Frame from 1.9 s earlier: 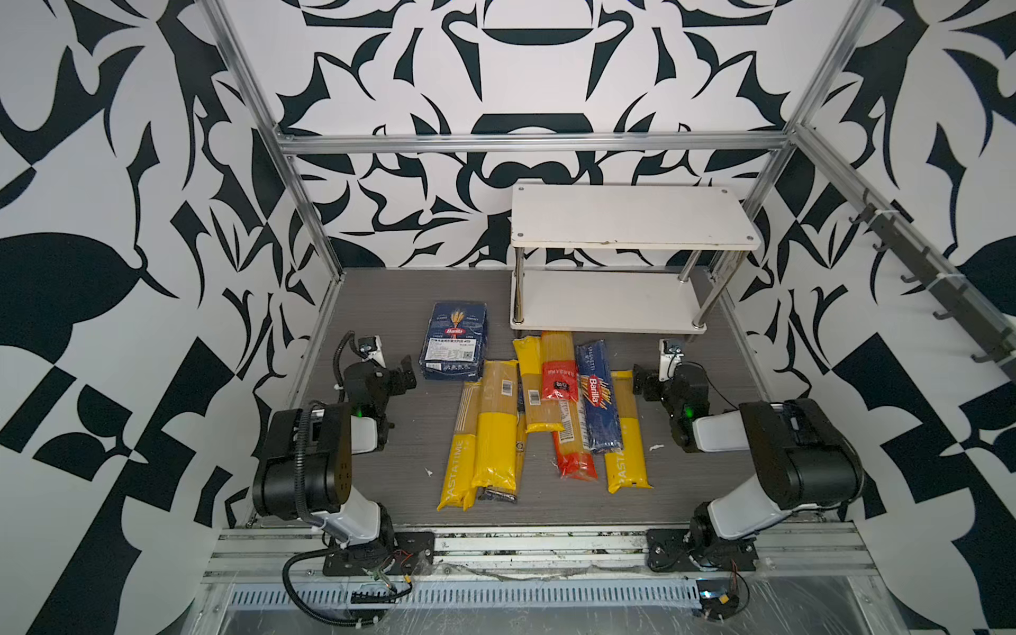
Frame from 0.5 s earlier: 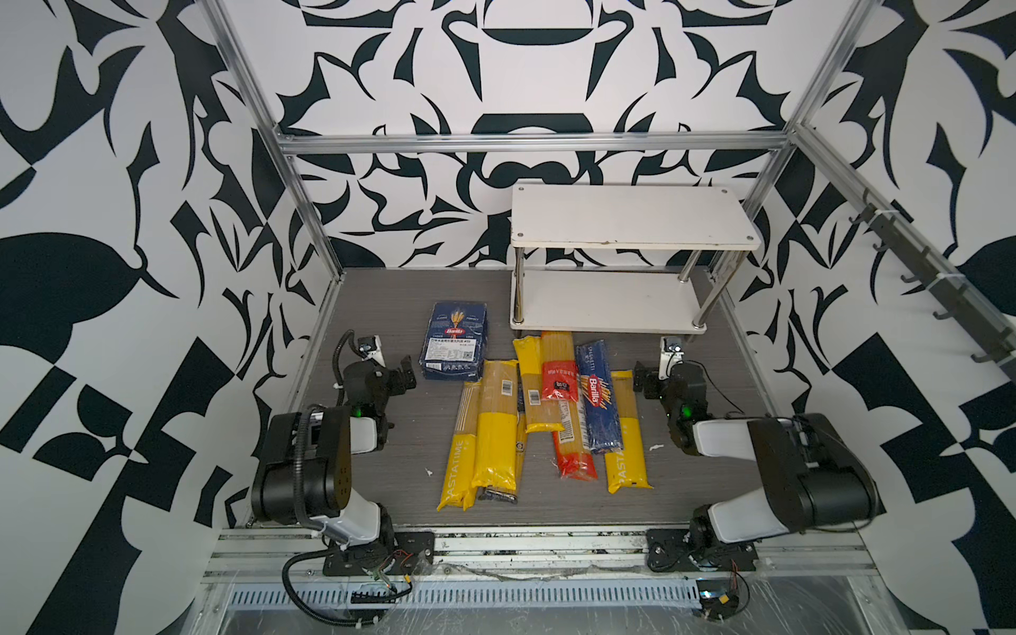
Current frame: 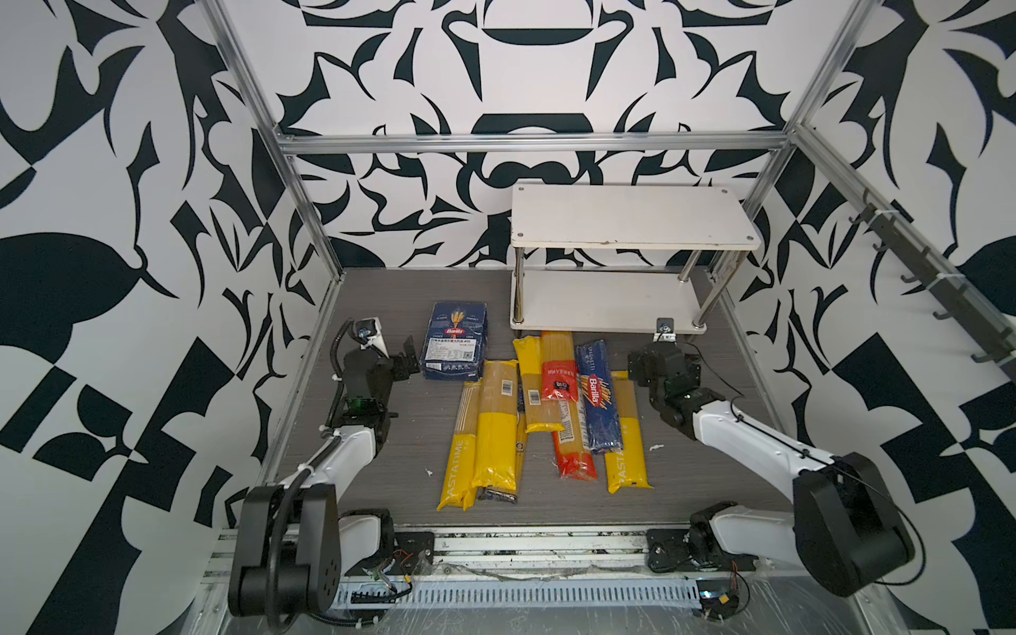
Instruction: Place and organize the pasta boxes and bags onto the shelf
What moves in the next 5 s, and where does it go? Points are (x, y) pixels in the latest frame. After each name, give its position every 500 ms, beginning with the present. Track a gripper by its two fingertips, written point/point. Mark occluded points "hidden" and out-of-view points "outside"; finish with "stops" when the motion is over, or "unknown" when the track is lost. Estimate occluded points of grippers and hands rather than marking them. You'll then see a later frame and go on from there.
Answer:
red spaghetti bag: (557, 365) (557, 365) (557, 365) (557, 365) (557, 364) (562, 376) (578, 395) (606, 388) (633, 360) (654, 329) (662, 307)
robot's left gripper: (370, 343)/(412, 338) (407, 335)/(451, 331) (417, 334)/(459, 329) (421, 343)/(463, 338) (427, 347)/(469, 342) (427, 350)/(469, 347) (424, 353)/(467, 350) (429, 353)/(472, 350) (476, 351)/(519, 359) (485, 337)/(529, 347) (482, 325)/(527, 336)
robot's right gripper: (641, 354)/(685, 356) (607, 364)/(650, 364) (559, 375)/(597, 371) (539, 374)/(574, 371) (547, 374)/(563, 373) (559, 396)/(571, 396) (578, 420)/(589, 420) (602, 417)/(612, 417) (644, 375)/(655, 377) (652, 346)/(662, 348) (659, 320)/(669, 321)

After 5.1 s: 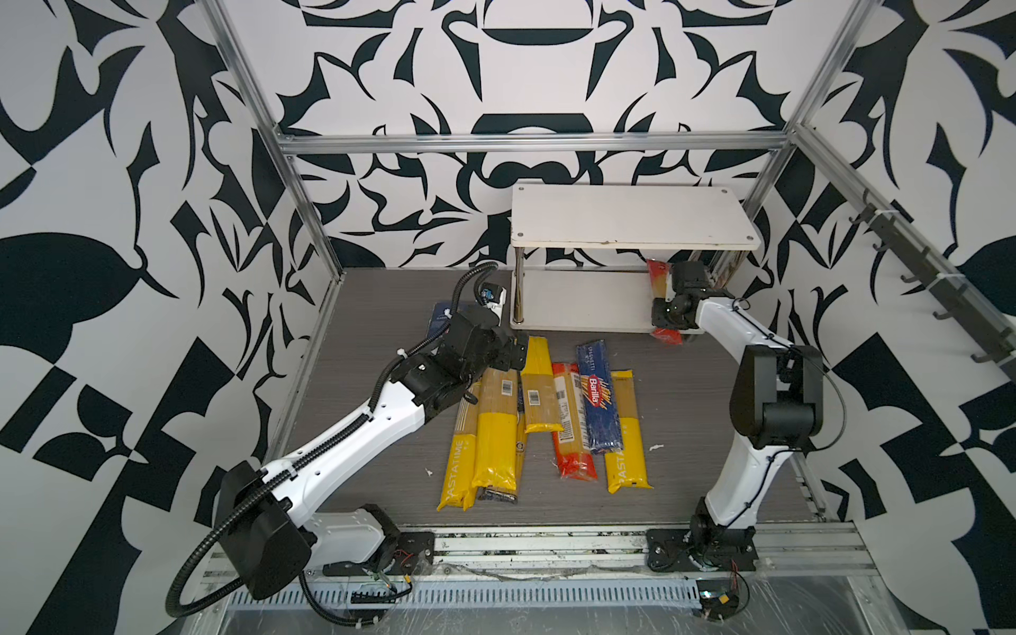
blue Barilla spaghetti bag: (597, 395) (597, 395) (597, 395) (597, 395) (597, 395) (597, 395) (596, 395) (596, 397) (604, 391) (616, 359) (626, 316)
robot's left gripper: (483, 323)/(527, 335) (485, 323)/(529, 335) (470, 323)/(517, 335) (447, 345)/(494, 355) (431, 373)/(477, 380) (431, 384)/(476, 388) (428, 385)/(474, 389) (427, 387)/(473, 391) (429, 385)/(475, 389) (436, 377)/(482, 381) (455, 361)/(500, 368)
robot's right gripper: (661, 317)/(670, 317) (661, 316)/(689, 320) (663, 321)/(699, 328) (637, 342)/(677, 349) (597, 407)/(637, 405) (592, 428)/(629, 426) (590, 433)/(616, 431) (597, 436)/(614, 435) (601, 433)/(617, 432) (624, 391)/(641, 392) (624, 340)/(639, 342)

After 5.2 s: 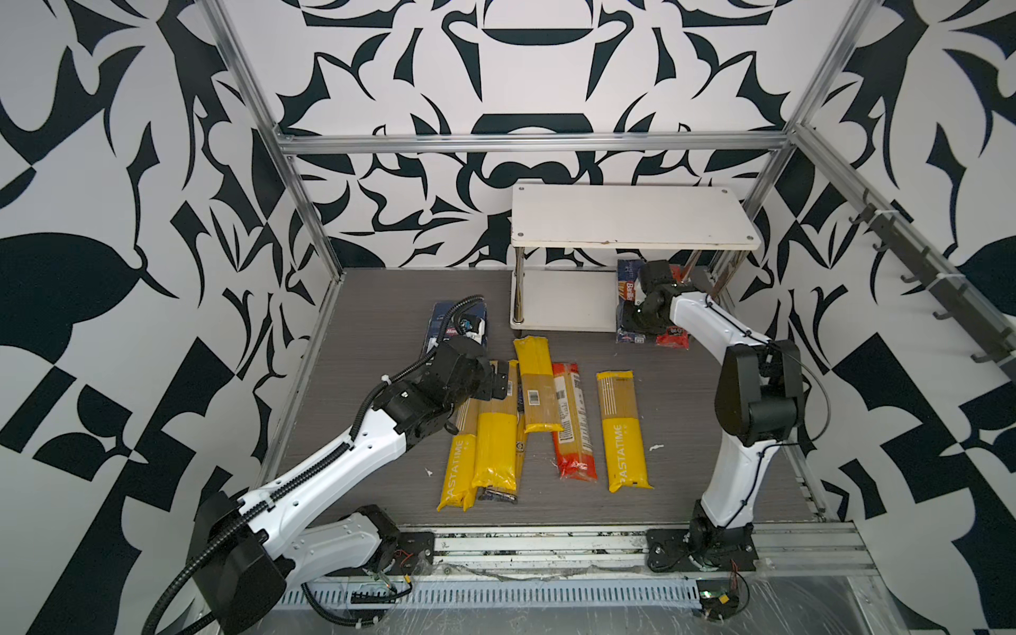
wide yellow spaghetti bag: (497, 425) (497, 425) (497, 425) (497, 425) (497, 425) (497, 425) (498, 425) (500, 425) (500, 425) (505, 425) (534, 417)
robot's left gripper: (463, 357)/(507, 365) (463, 350)/(506, 357) (461, 350)/(504, 356) (452, 351)/(497, 357) (434, 372)/(478, 376) (414, 388)/(460, 390) (397, 403)/(444, 404) (390, 407)/(438, 408) (390, 407)/(438, 408) (401, 400)/(449, 402) (414, 389)/(461, 390)
robot's right gripper: (623, 324)/(637, 327) (631, 313)/(644, 317) (631, 315)/(662, 322) (632, 318)/(669, 327) (611, 339)/(651, 345) (542, 410)/(582, 401) (490, 448)/(529, 433) (474, 451)/(514, 437) (489, 447)/(508, 441) (502, 451)/(515, 447) (537, 438)/(547, 437)

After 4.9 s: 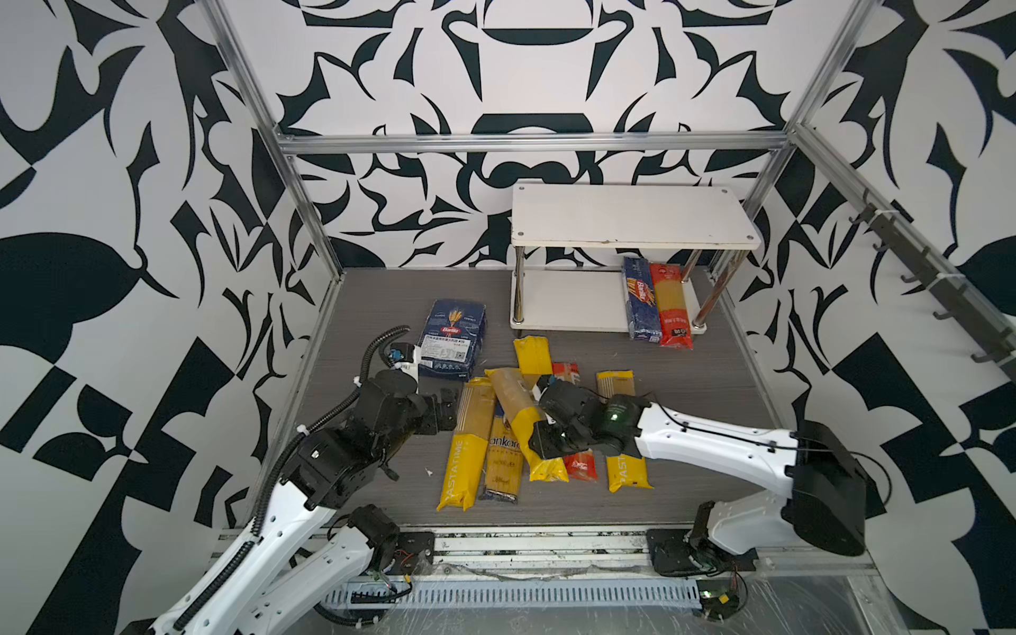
wide yellow spaghetti bag: (525, 424) (569, 391) (601, 352) (608, 314) (608, 296) stops
robot's left gripper: (412, 390)/(459, 392) (420, 377)/(467, 379) (417, 355)/(463, 353) (414, 334)/(460, 331) (401, 333)/(447, 327) (390, 335)/(434, 324) (384, 340)/(421, 321) (382, 342)/(413, 321) (392, 331)/(418, 312) (399, 337)/(420, 323) (405, 344)/(421, 334)
robot's right gripper: (530, 443)/(540, 442) (572, 414)/(581, 414) (603, 368)/(612, 370) (602, 323)/(609, 325) (607, 312)/(614, 314) (609, 307)/(629, 311) (611, 328)/(647, 337) (530, 369)/(563, 371) (483, 346)/(510, 355) (464, 348)/(490, 357) (452, 344)/(476, 354)

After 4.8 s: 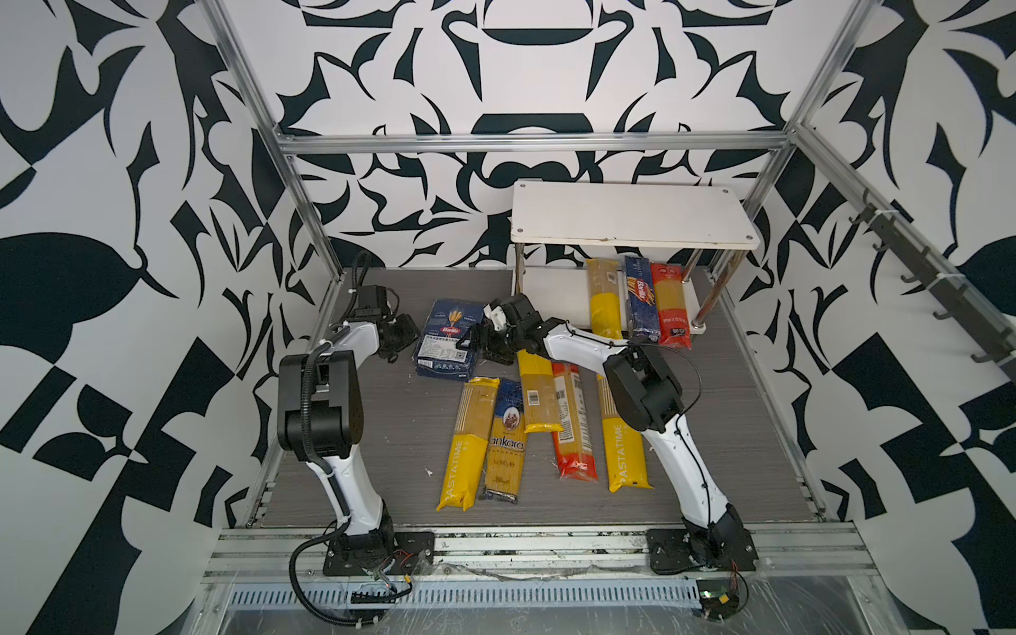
large blue Barilla pasta pack: (451, 340) (449, 337) (451, 335) (456, 344) (461, 350) (467, 356) (469, 357) (474, 352) (503, 372) (539, 368) (573, 347)
robot's left gripper: (403, 342)/(420, 331) (407, 346)/(423, 336) (414, 345)/(429, 335) (419, 353)/(434, 342) (424, 362)/(439, 351) (426, 365)/(445, 353) (422, 366)/(444, 352) (395, 352)/(422, 337) (396, 351)/(424, 338) (411, 353)/(440, 342) (419, 335)/(449, 325)
robot's right gripper: (456, 346)/(482, 356) (447, 338)/(470, 349) (439, 342)/(463, 352) (442, 363)/(462, 372) (448, 370)/(468, 378) (459, 370)/(472, 376) (461, 371)/(474, 375) (466, 367)/(480, 370) (496, 392)/(511, 393) (537, 387)/(553, 387) (571, 362)/(585, 367)

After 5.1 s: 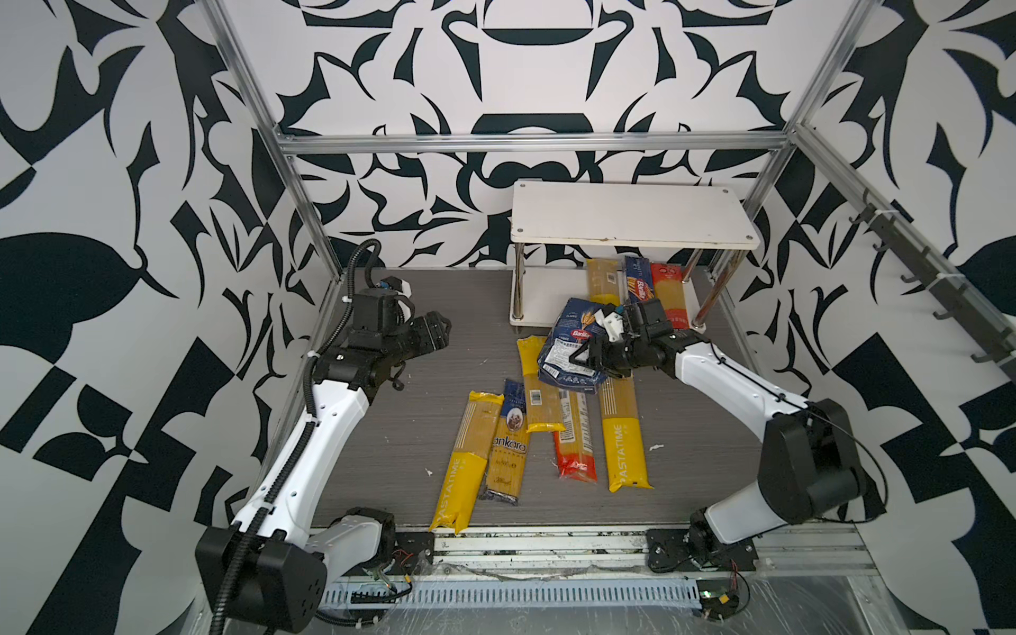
large blue Barilla pasta pack: (578, 344) (569, 307) (562, 292) stops
robot's left gripper: (420, 333)/(450, 324) (422, 321)/(452, 313) (423, 320)/(454, 313) (424, 319)/(456, 312) (423, 318)/(455, 311) (420, 316)/(452, 309) (423, 320)/(454, 314) (424, 320)/(454, 314) (413, 323)/(451, 315) (407, 342)/(447, 334) (411, 370)/(450, 360)
robot's right gripper: (571, 358)/(585, 364) (566, 316)/(578, 324) (555, 297)/(572, 307) (565, 295)/(588, 308) (576, 302)/(600, 313) (576, 296)/(596, 307) (574, 283)/(592, 293) (569, 279)/(588, 290) (572, 286)/(592, 297) (577, 296)/(598, 308) (585, 325)/(608, 337)

